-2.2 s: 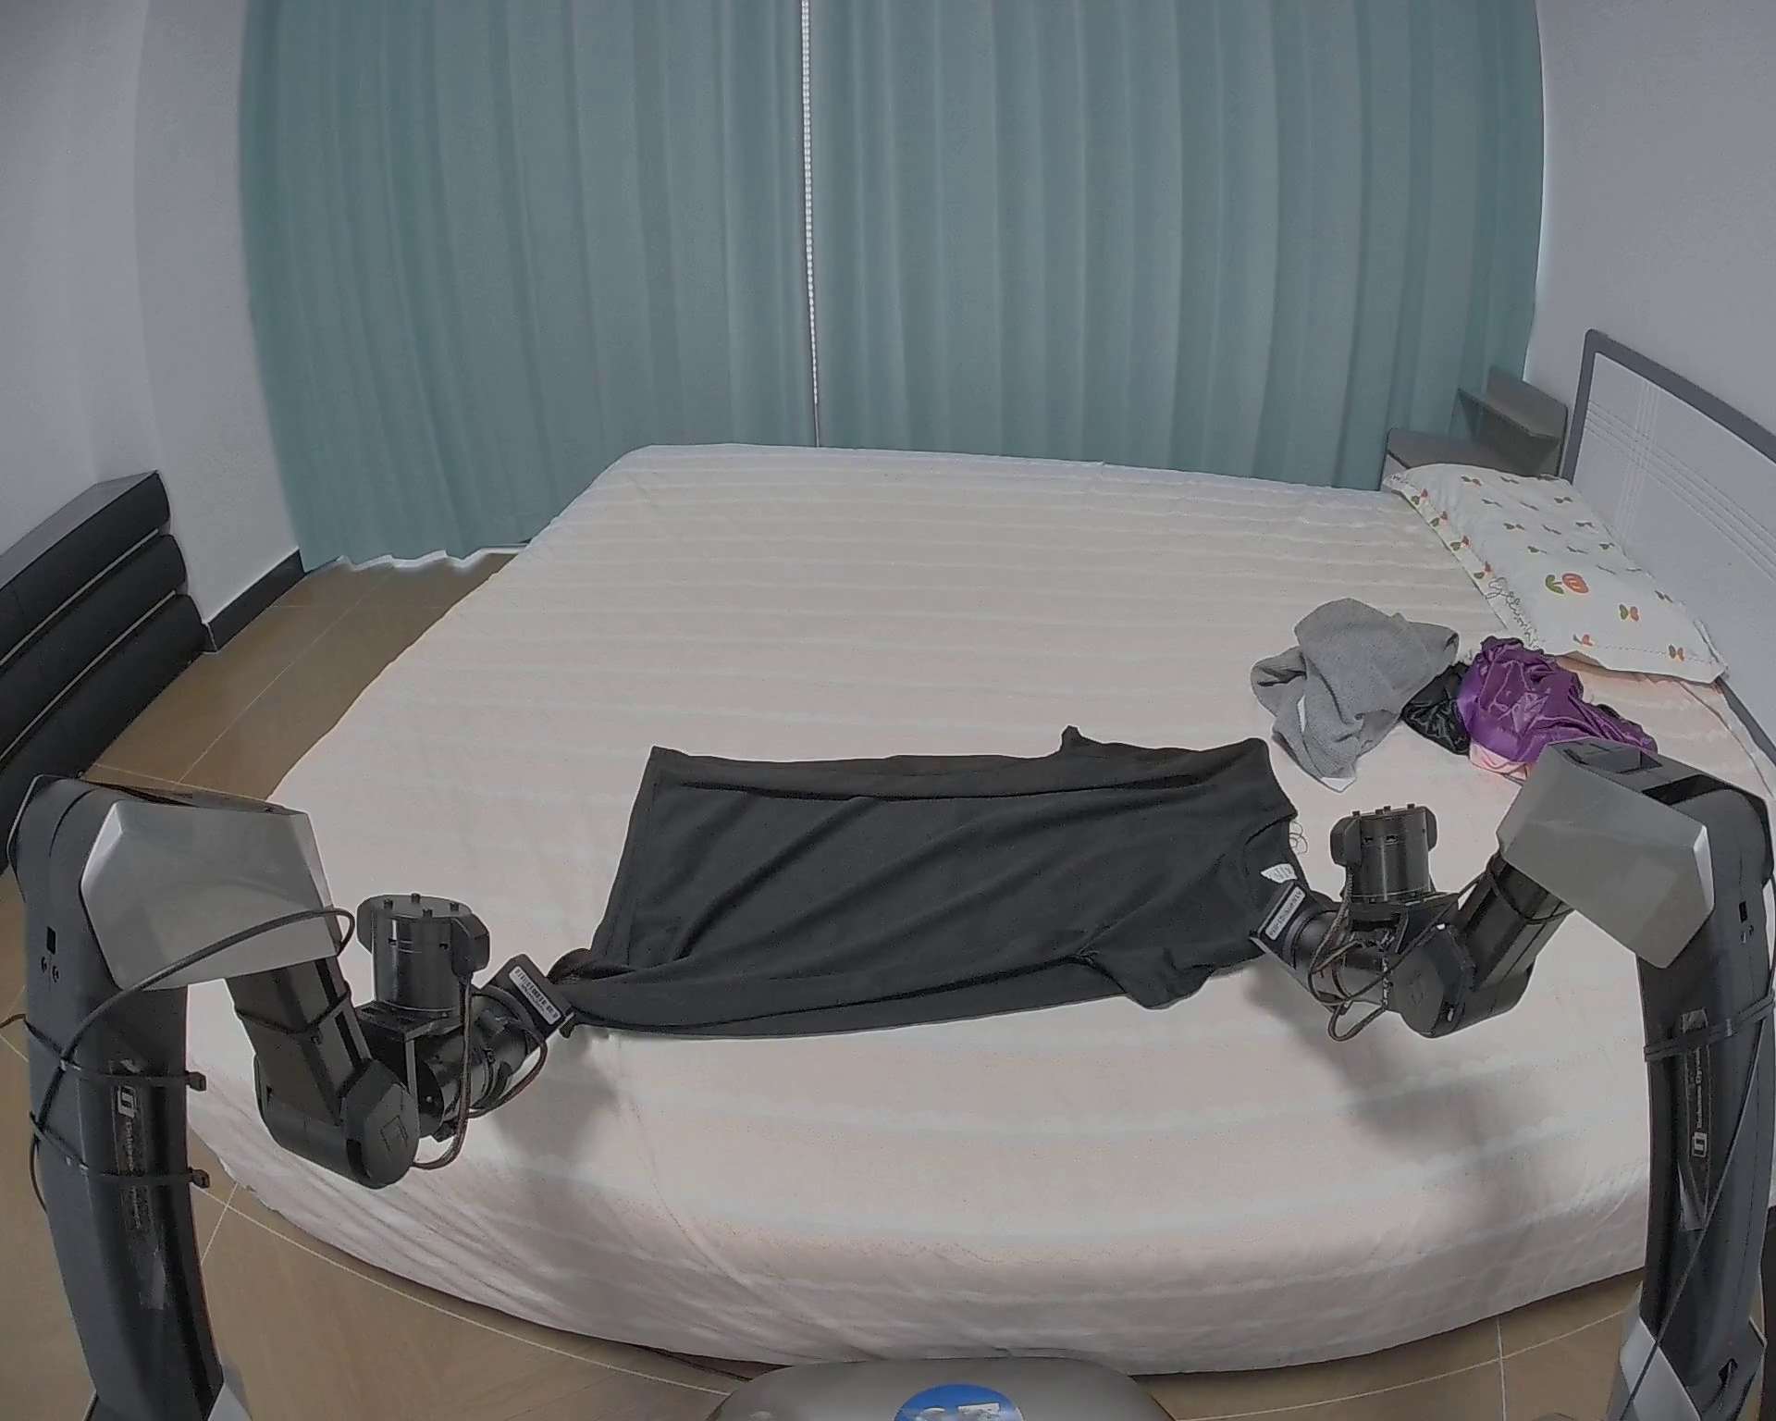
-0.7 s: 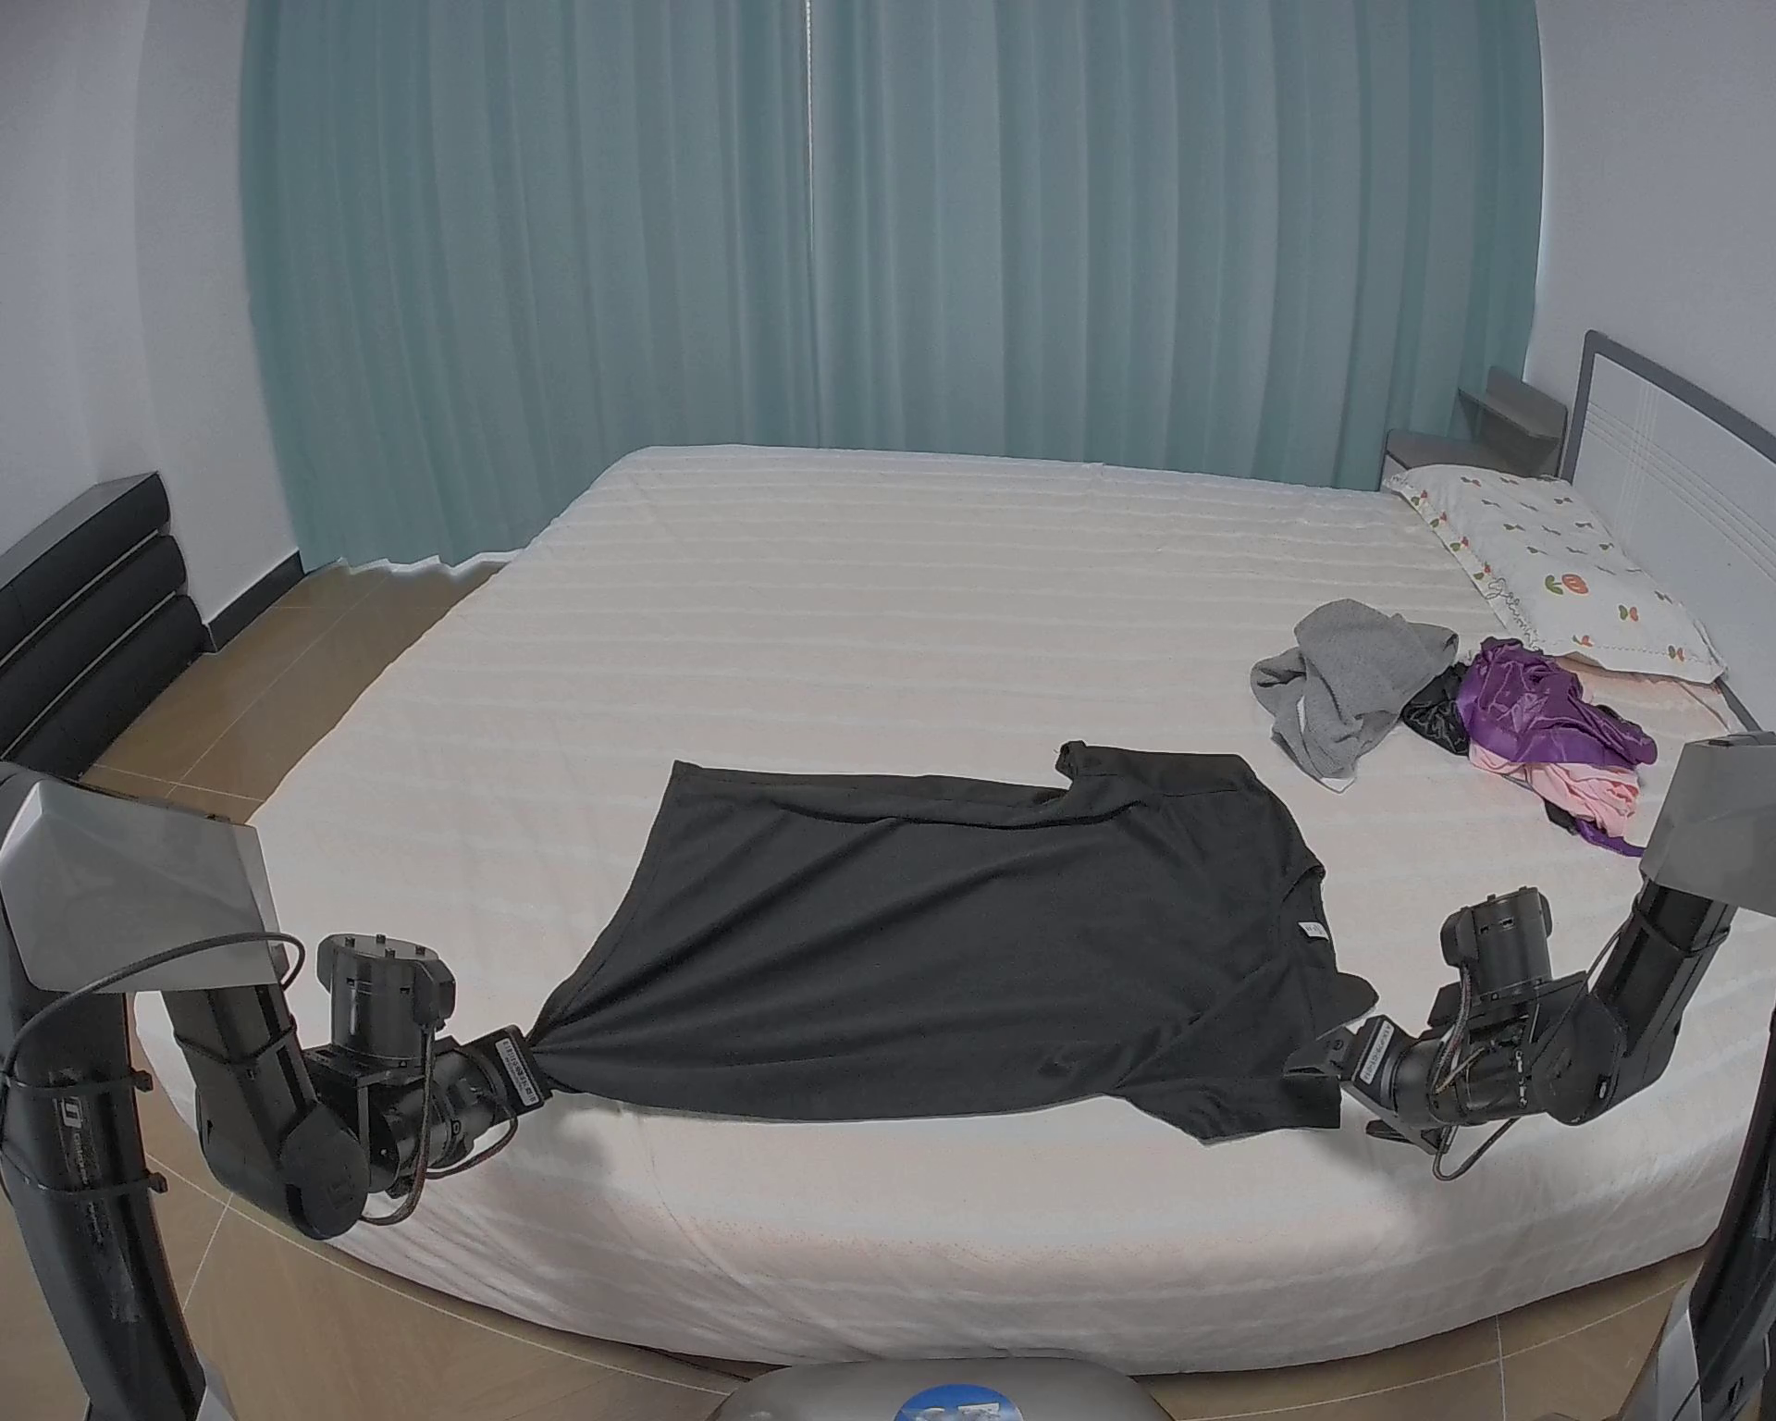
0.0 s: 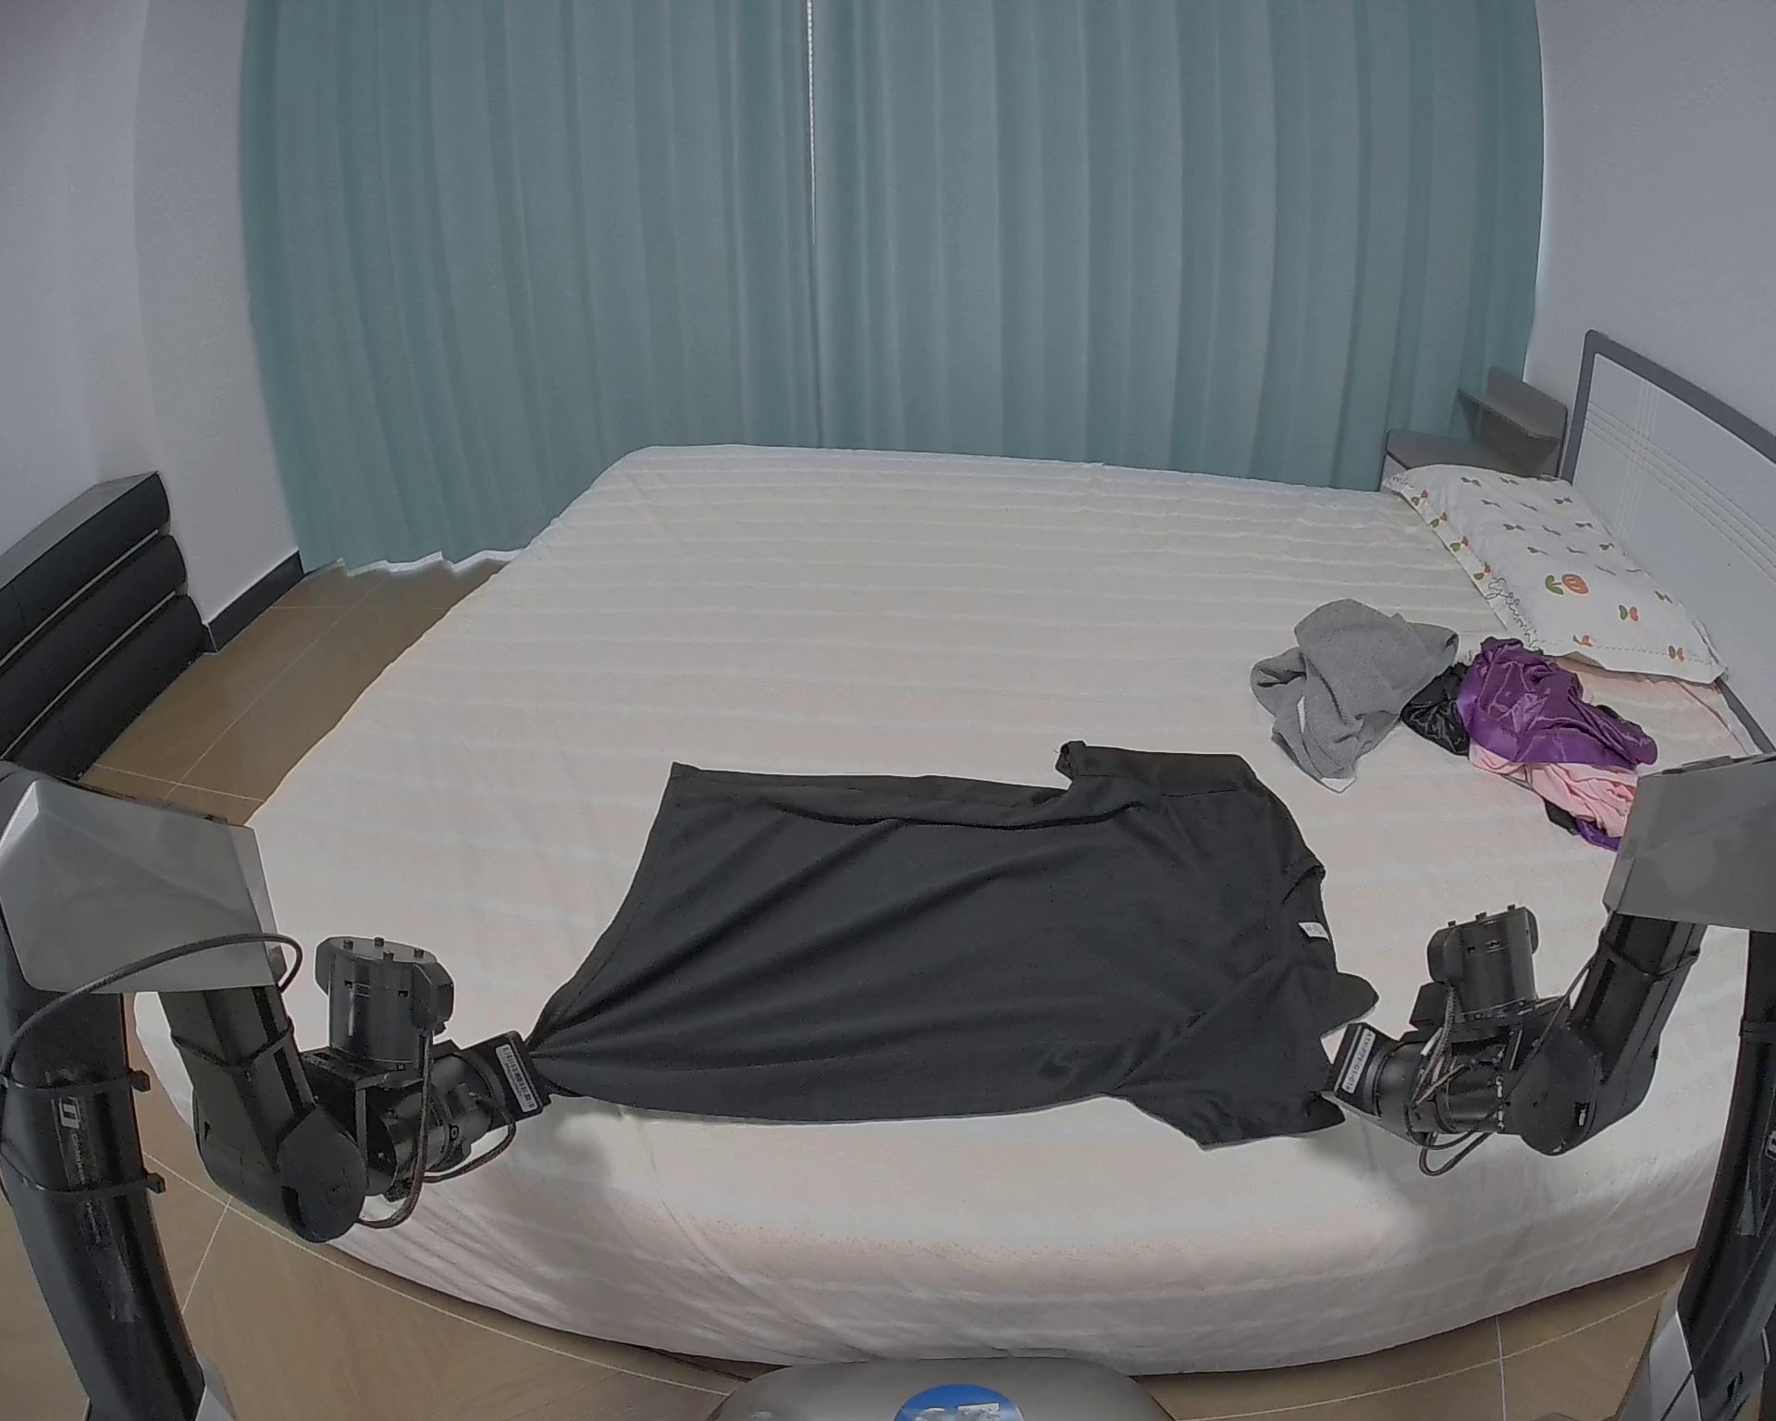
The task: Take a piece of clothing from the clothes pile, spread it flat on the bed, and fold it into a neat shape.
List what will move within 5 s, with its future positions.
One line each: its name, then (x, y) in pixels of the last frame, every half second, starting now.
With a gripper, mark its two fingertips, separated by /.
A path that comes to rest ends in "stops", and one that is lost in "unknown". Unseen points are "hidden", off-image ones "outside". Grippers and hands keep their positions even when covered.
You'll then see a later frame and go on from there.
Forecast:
black T-shirt: (963, 946) (971, 985) (971, 996) (971, 997) (971, 999) (972, 999) (973, 999) (973, 1002) (972, 1006) (978, 1007) (995, 1007)
robot's left gripper: (511, 1069)/(518, 1067) (493, 1117)/(499, 1116) (492, 1126)/(499, 1126) (491, 1126)/(497, 1125) (491, 1143)/(497, 1142) (491, 1143)/(497, 1142) (492, 1146)/(499, 1145) (499, 1157)/(505, 1157) (453, 1134)/(569, 1119) (470, 1060)/(572, 1011) (488, 1053)/(581, 992)
robot's right gripper: (1321, 1086)/(1325, 1089) (1366, 1202)/(1371, 1204) (1307, 1138)/(1392, 1171) (1337, 1097)/(1343, 1099) (1397, 1131)/(1407, 1134) (1301, 1086)/(1385, 1107) (1338, 1108)/(1344, 1109) (1357, 1146)/(1392, 1155) (1323, 1060)/(1400, 1106) (1325, 1021)/(1384, 1096) (1322, 1017)/(1375, 1096)

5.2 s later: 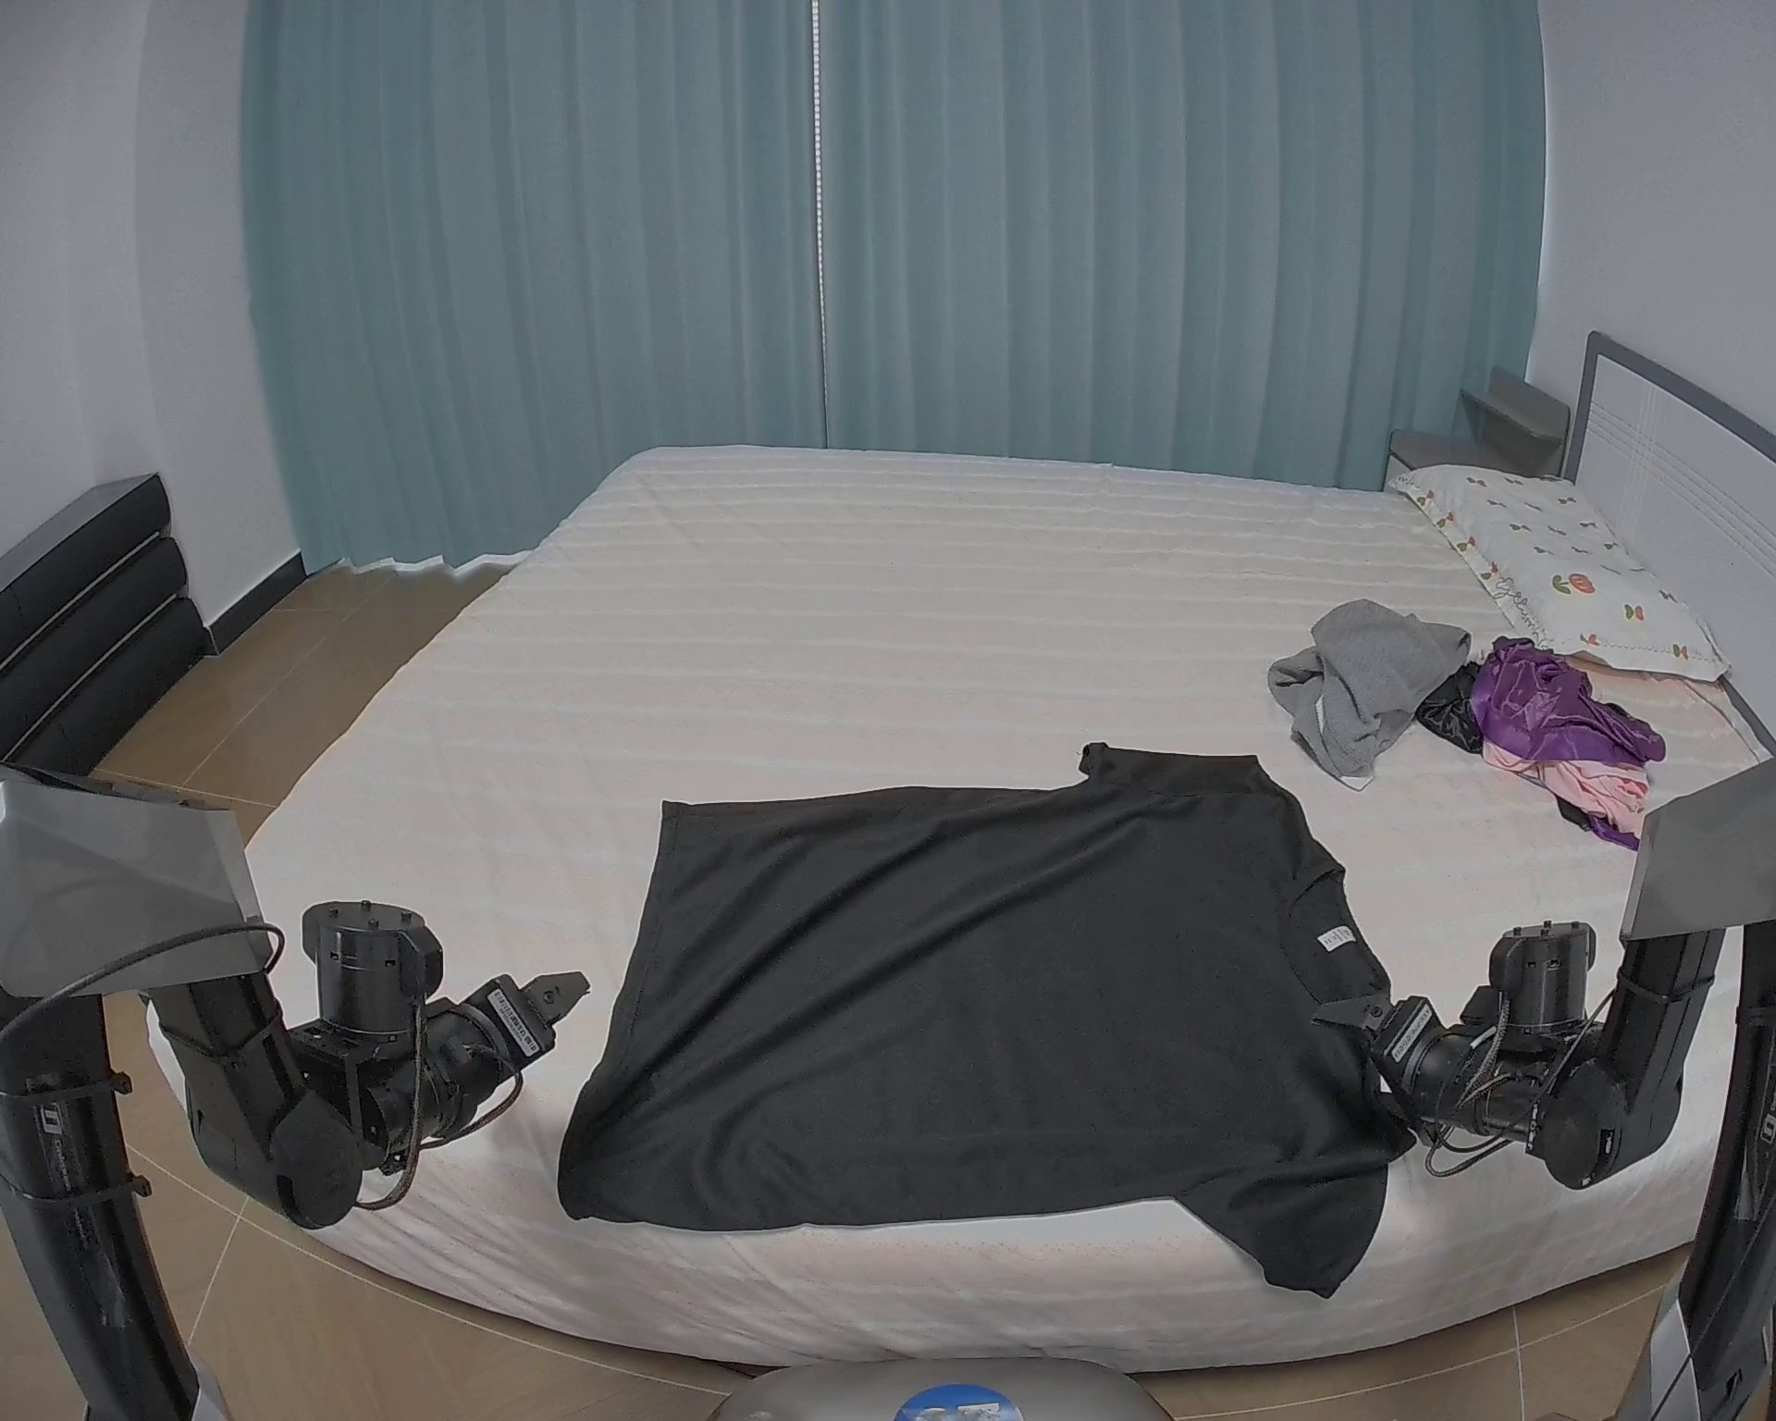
black T-shirt: (1002, 1007) (1006, 1035) (982, 1045) (947, 1051) stops
robot's left gripper: (490, 1050)/(581, 986) (504, 1056)/(594, 989) (522, 1060)/(611, 991) (531, 975)/(613, 898) (551, 851)/(629, 779) (567, 859)/(641, 797) (599, 865)/(638, 833) (592, 772)/(596, 768) (567, 755)/(571, 751) (571, 758)/(575, 755) (572, 784)/(575, 780)
robot's right gripper: (1322, 1017)/(1374, 1097) (1321, 1019)/(1373, 1099) (1321, 1020)/(1373, 1099) (1320, 1020)/(1372, 1100) (1319, 999)/(1366, 1080) (1316, 1018)/(1362, 1098) (1316, 1022)/(1362, 1102) (1318, 1021)/(1363, 1101) (1311, 987)/(1361, 1063) (1284, 873)/(1355, 935) (1242, 825)/(1322, 874)

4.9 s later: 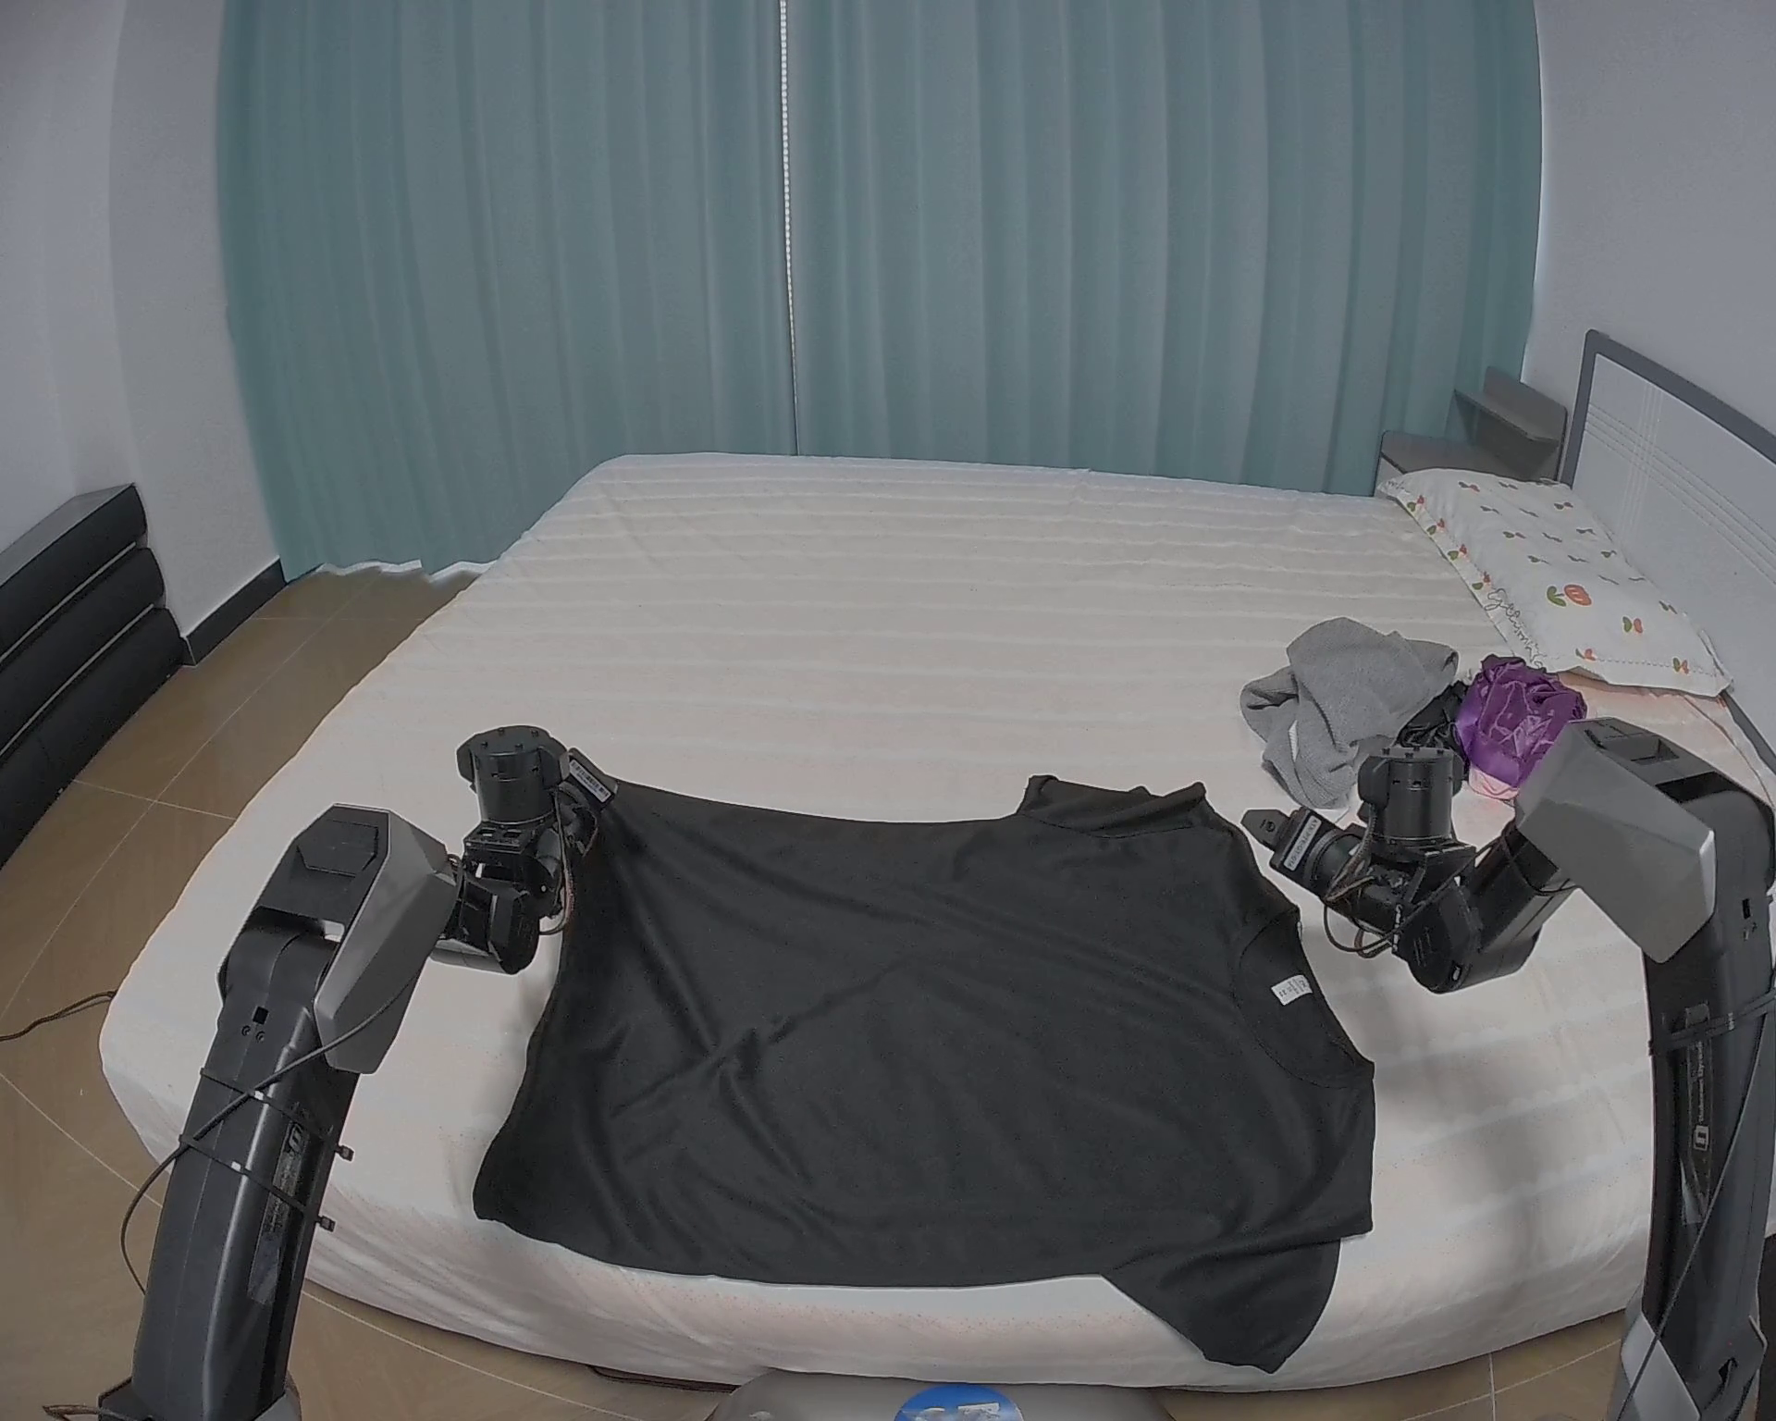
black T-shirt: (935, 1049) (935, 1051) (935, 1052) (940, 1020) (947, 988) (951, 990) (953, 1006) (955, 1013) (955, 1013) (956, 995) (960, 964)
robot's left gripper: (570, 781)/(573, 777) (577, 799)/(580, 795) (581, 799)/(585, 795) (572, 760)/(575, 757) (553, 718)/(557, 714) (562, 762)/(577, 747) (534, 816)/(601, 753) (513, 904)/(581, 830) (483, 1066)/(552, 978) (484, 1115)/(547, 1020) (492, 1114)/(551, 1016)
robot's right gripper: (1250, 824)/(1329, 875) (1221, 834)/(1300, 878) (1253, 863)/(1258, 866) (1288, 804)/(1293, 807) (1316, 745)/(1320, 748) (1295, 795)/(1304, 800) (1272, 812)/(1346, 858) (1308, 877)/(1374, 939) (1341, 989)/(1392, 1066) (1338, 1075)/(1385, 1154) (1319, 1100)/(1370, 1176)

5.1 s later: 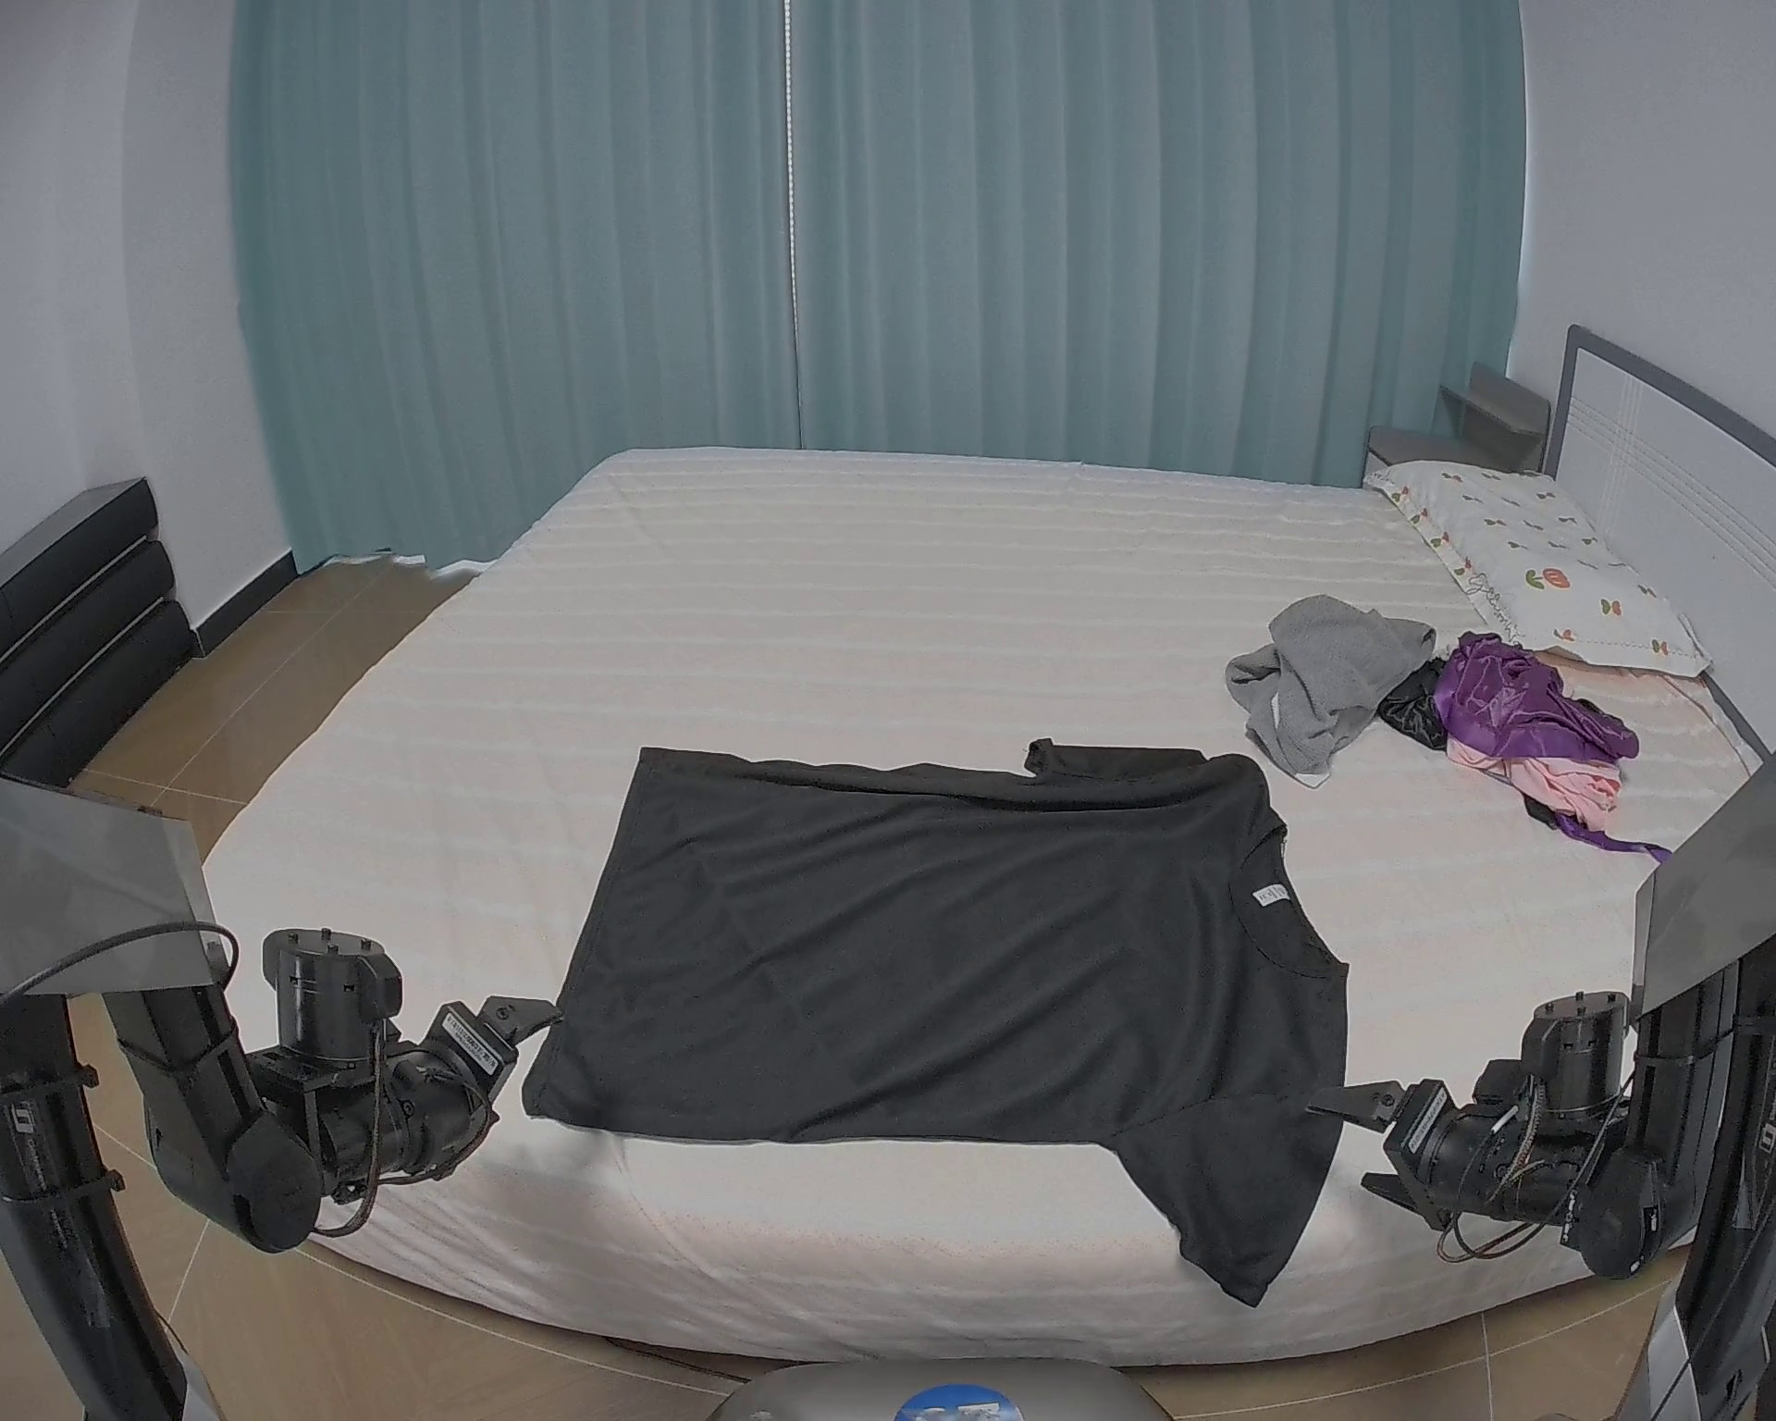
black T-shirt: (960, 957) (945, 960) (930, 963) (916, 966) (915, 966) (912, 966) (907, 969) (906, 962) stops
robot's left gripper: (492, 1113)/(551, 1016) (486, 1110)/(552, 1019) (468, 1118)/(547, 1046) (468, 1101)/(553, 1039) (476, 1112)/(565, 1061) (484, 1092)/(489, 1088) stops
robot's right gripper: (1317, 1103)/(1368, 1178) (1313, 1108)/(1366, 1182) (1305, 1119)/(1361, 1190) (1304, 1123)/(1360, 1194) (1303, 1124)/(1359, 1195) (1297, 1130)/(1358, 1194) (1232, 1103)/(1305, 1156) (1260, 1072)/(1266, 1075) (1267, 1010)/(1271, 1013) (1224, 972)/(1301, 1018) (1220, 1050)/(1301, 1084)

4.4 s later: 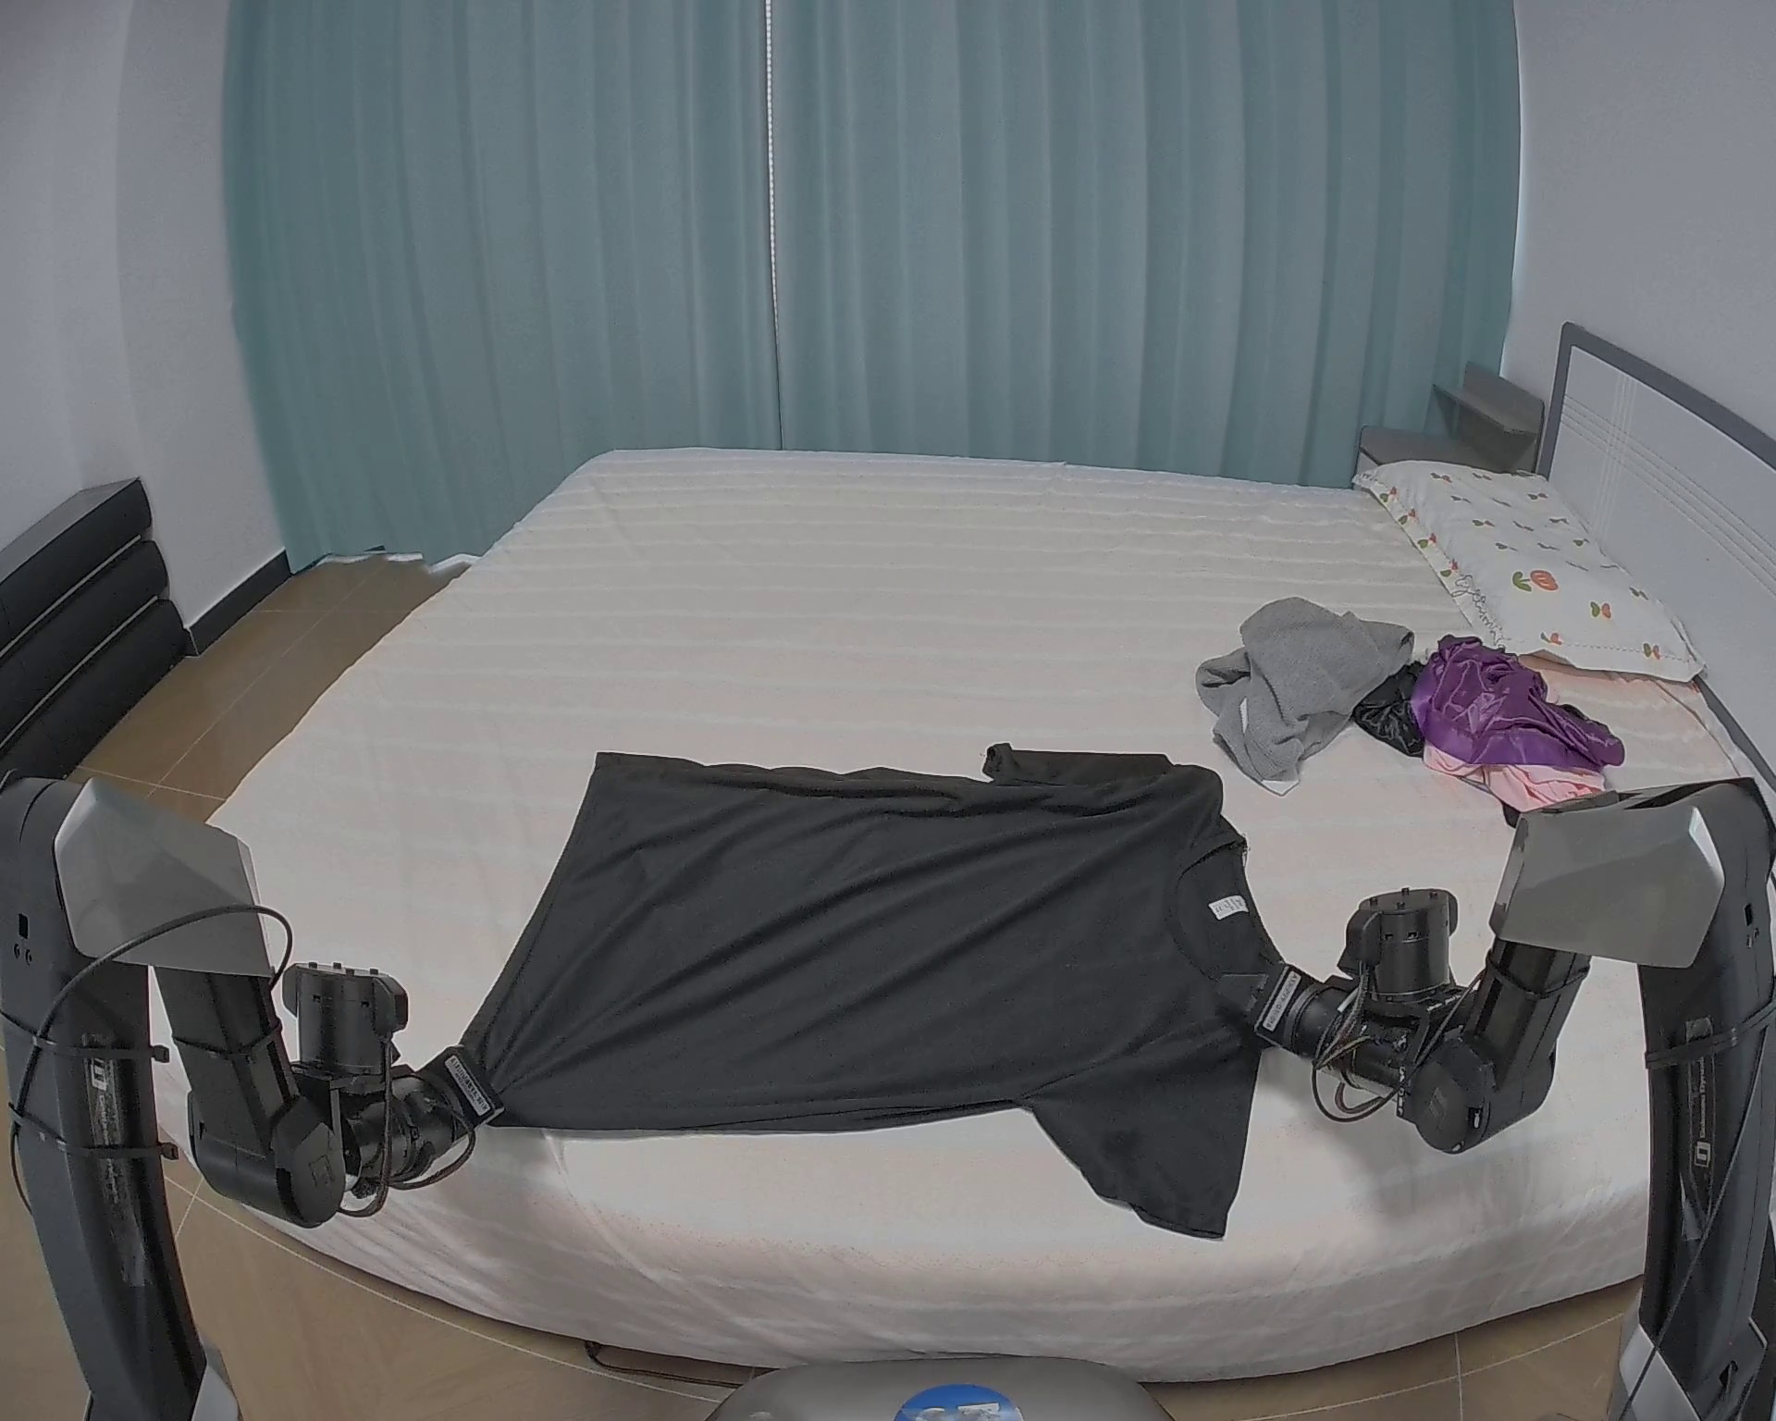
black T-shirt: (902, 949) (905, 949) (905, 949) (905, 949) (905, 951) (904, 959) (899, 976) (894, 1002) (898, 983) stops
robot's left gripper: (477, 1101)/(483, 1097) (477, 1102)/(483, 1098) (477, 1103)/(483, 1099) (477, 1103)/(483, 1099) (478, 1101)/(483, 1097) (463, 1094)/(469, 1091) (440, 1112)/(447, 1109) (430, 1165)/(437, 1164) (434, 1109)/(441, 1107) stops
robot's right gripper: (1229, 984)/(1287, 1018) (1221, 1031)/(1302, 1068) (1187, 1100)/(1272, 1128) (1168, 1107)/(1255, 1133) (1223, 1121)/(1228, 1123) (1269, 1121)/(1274, 1123) (1305, 1151)/(1309, 1153) (1337, 1167)/(1341, 1168) (1333, 1077)/(1337, 1079) (1299, 1059)/(1303, 1061) (1326, 1080)/(1329, 1082)

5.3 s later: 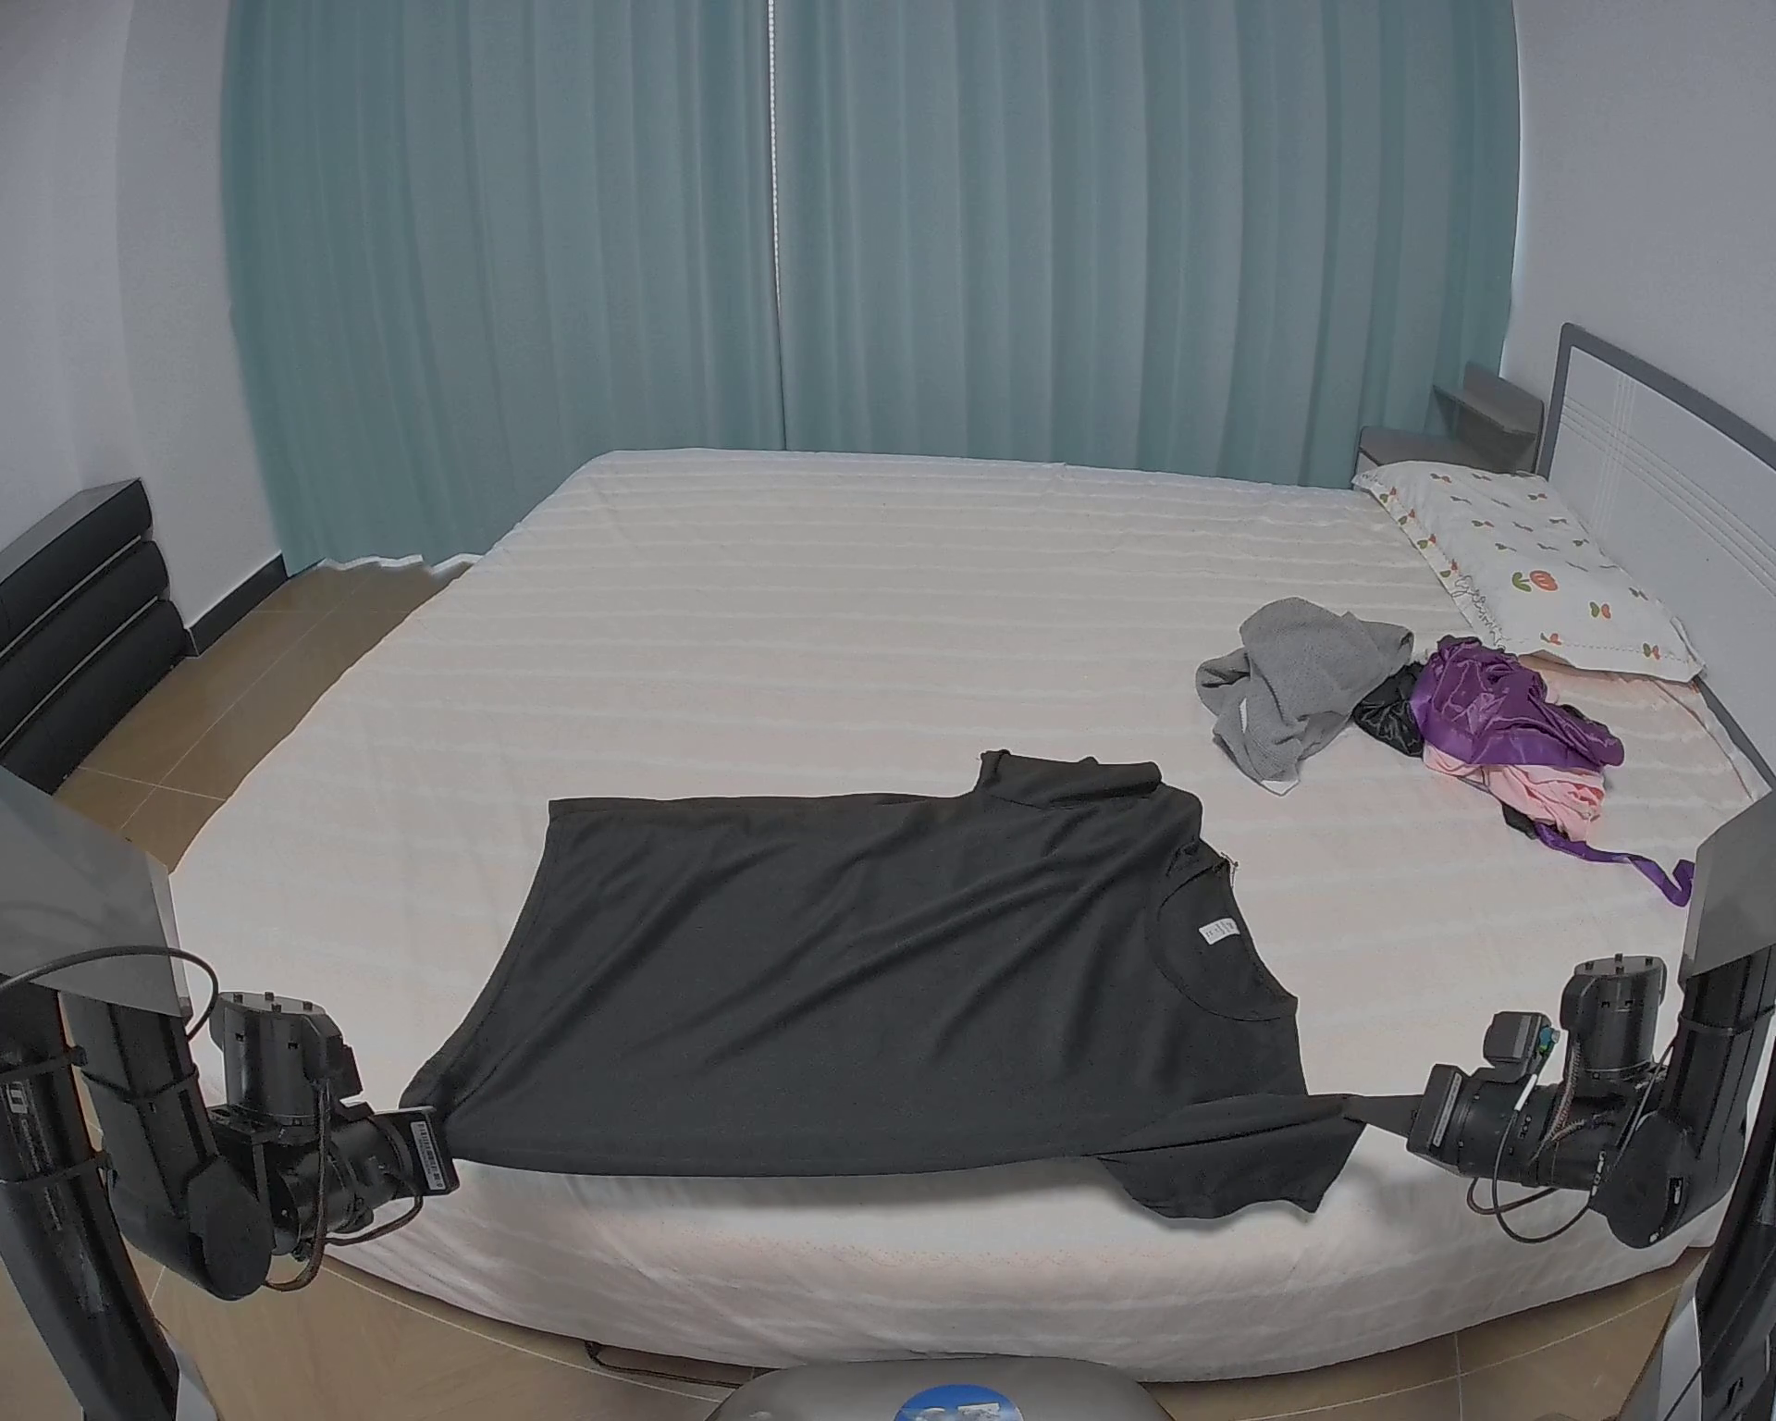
black T-shirt: (896, 985) (894, 1010) (902, 1032) (900, 1062) (899, 1078) (899, 1040) (899, 1010) stops
robot's left gripper: (421, 1131)/(428, 1130) (407, 1158)/(415, 1158) (430, 1182)/(438, 1182) (415, 1207)/(423, 1208) (398, 1252)/(407, 1254) (392, 1139)/(400, 1139) (405, 1067)/(413, 1066) (430, 1048)/(438, 1047) (467, 1043)/(474, 1042) (439, 1050)/(538, 1007) (409, 1036)/(494, 965)
robot's right gripper: (1353, 1106)/(1357, 1108) (1364, 1159)/(1368, 1160) (1391, 1207)/(1395, 1208) (1391, 1226)/(1395, 1226) (1396, 1264)/(1401, 1264) (1396, 1160)/(1400, 1160) (1370, 1073)/(1374, 1074) (1343, 1049)/(1347, 1050) (1305, 1041)/(1309, 1043) (1256, 1016)/(1326, 1058) (1268, 1003)/(1319, 1072)

